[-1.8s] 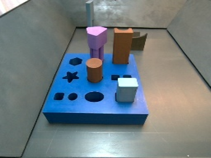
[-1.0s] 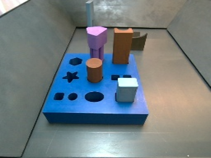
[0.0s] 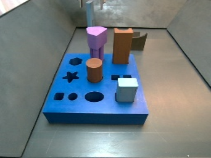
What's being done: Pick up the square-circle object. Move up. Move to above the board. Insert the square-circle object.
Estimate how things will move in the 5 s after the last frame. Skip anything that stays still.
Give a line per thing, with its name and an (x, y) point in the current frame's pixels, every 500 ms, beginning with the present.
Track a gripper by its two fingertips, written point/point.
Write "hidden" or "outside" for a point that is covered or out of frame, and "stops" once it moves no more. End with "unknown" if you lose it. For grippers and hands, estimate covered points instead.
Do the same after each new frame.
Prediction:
light blue square-circle peg: (90, 19) (90, 19) (91, 19) (91, 20) (92, 20) (91, 12) (94, 6) (95, 4) (96, 2) (97, 1) (96, 2)
gripper: (101, 9)/(83, 8) (101, 13)/(83, 11) (96, 14)/(88, 13) (96, 14)/(88, 14) (97, 15)/(89, 14) (97, 4)/(88, 3) outside outside outside outside outside

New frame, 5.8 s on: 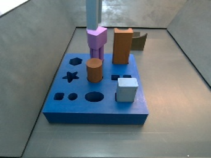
light blue square-circle peg: (94, 4) (94, 11) (95, 17) (89, 22) (81, 38) (71, 58) (58, 65) (53, 69) (54, 69) (57, 73) (61, 77)
gripper: outside outside outside outside (86, 30)/(87, 22) (68, 55)/(74, 45) (52, 65)/(60, 53) (49, 68)/(55, 56) (50, 67)/(57, 55) (51, 66)/(57, 54) (58, 72)/(63, 61)

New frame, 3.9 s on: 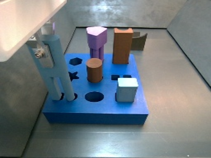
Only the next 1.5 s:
light blue square-circle peg: (53, 68) (57, 72) (60, 76) (64, 80)
gripper: (49, 68)/(56, 56) (51, 66)/(57, 54) (56, 69)/(61, 58) (62, 82)/(66, 71)

